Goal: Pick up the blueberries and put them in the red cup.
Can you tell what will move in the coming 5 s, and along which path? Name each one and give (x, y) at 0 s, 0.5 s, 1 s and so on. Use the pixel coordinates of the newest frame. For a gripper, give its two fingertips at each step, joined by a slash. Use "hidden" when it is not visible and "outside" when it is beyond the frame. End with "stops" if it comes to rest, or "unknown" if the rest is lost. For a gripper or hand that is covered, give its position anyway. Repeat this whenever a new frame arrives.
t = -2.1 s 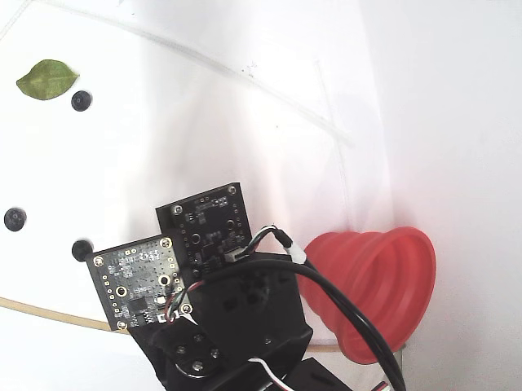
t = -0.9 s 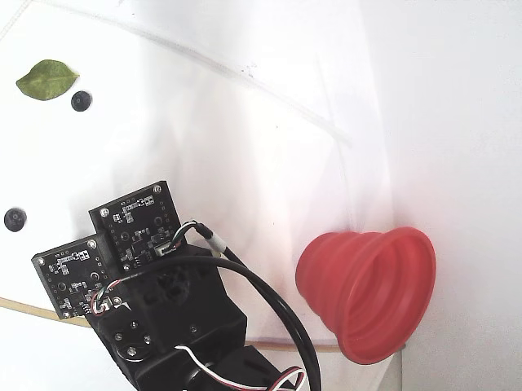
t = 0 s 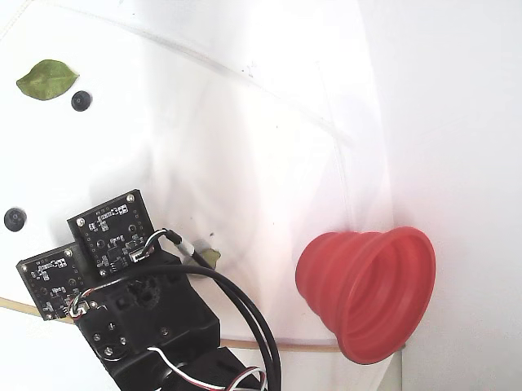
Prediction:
pink-tipped black gripper: (67, 259)/(100, 244) (68, 257)/(96, 244) (71, 255)/(93, 245) (73, 255)/(92, 246) (73, 254)/(93, 245) (85, 236)/(105, 227) (106, 240)/(127, 233) (139, 249)/(161, 243) (190, 253)/(214, 250) (243, 257)/(267, 257) (288, 266)/(316, 268)

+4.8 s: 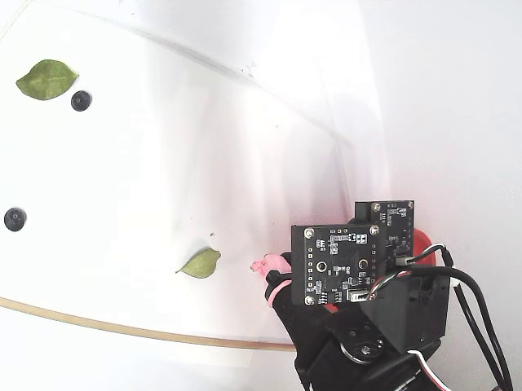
dark blueberry: (287, 261) (324, 274) (363, 286) (386, 301) hidden hidden hidden hidden hidden hidden hidden
pink-tipped black gripper: (272, 262)/(299, 263) (307, 274)/(336, 275) (347, 285)/(374, 286) (371, 299)/(396, 302) (389, 307)/(409, 312) (384, 303)/(409, 309) (371, 290)/(401, 295) (353, 270)/(387, 272) (316, 258)/(355, 258) (253, 249)/(297, 246) (201, 235)/(246, 229)

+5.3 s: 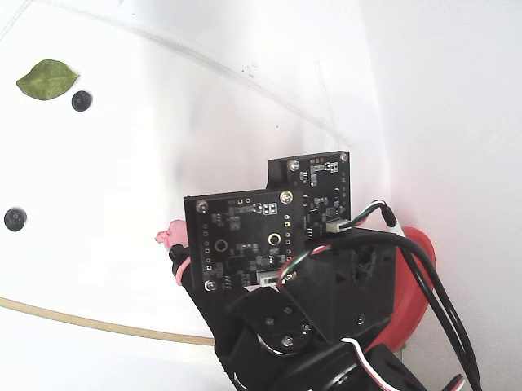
pink-tipped black gripper: (177, 230)/(222, 222) (140, 209)/(184, 199) (108, 193)/(151, 181) (83, 177)/(124, 164) (73, 159)/(112, 147) (70, 141)/(108, 129) (68, 124)/(104, 112) (67, 111)/(101, 100) (68, 106)/(98, 96) (67, 105)/(95, 96) (65, 104)/(91, 97)

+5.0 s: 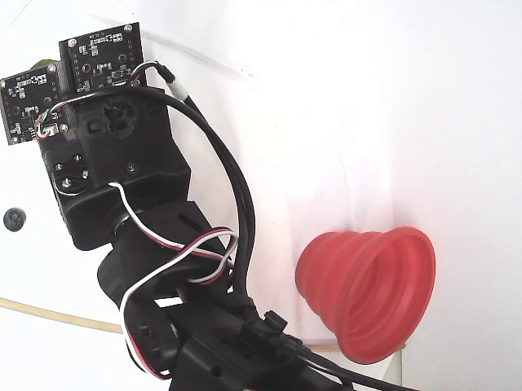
dark blueberry: hidden hidden hidden hidden hidden hidden hidden hidden (305, 213) (327, 231) (362, 259)
pink-tipped black gripper: (65, 104)/(91, 97) (69, 104)/(90, 97) (71, 105)/(90, 98) (86, 112)/(106, 106) (112, 122)/(133, 118) (138, 133)/(159, 130) (177, 152)/(199, 150) (224, 176)/(248, 177) (271, 200)/(297, 203) (312, 227)/(337, 230) (348, 255)/(372, 258)

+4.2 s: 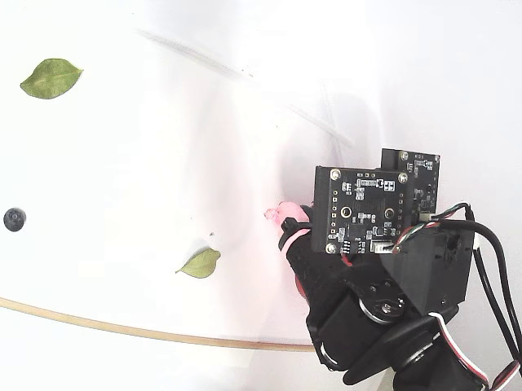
dark blueberry: (305, 213) (341, 242) (377, 270) (398, 288) hidden (380, 320) hidden hidden hidden hidden hidden
pink-tipped black gripper: (290, 210)/(316, 213) (326, 238)/(351, 241) (363, 267)/(386, 269) (392, 291)/(414, 294) (398, 310)/(420, 314) (387, 317)/(412, 322) (375, 308)/(402, 311) (340, 308)/(372, 306) (289, 313)/(328, 304) (229, 304)/(274, 290) (171, 293)/(222, 275)

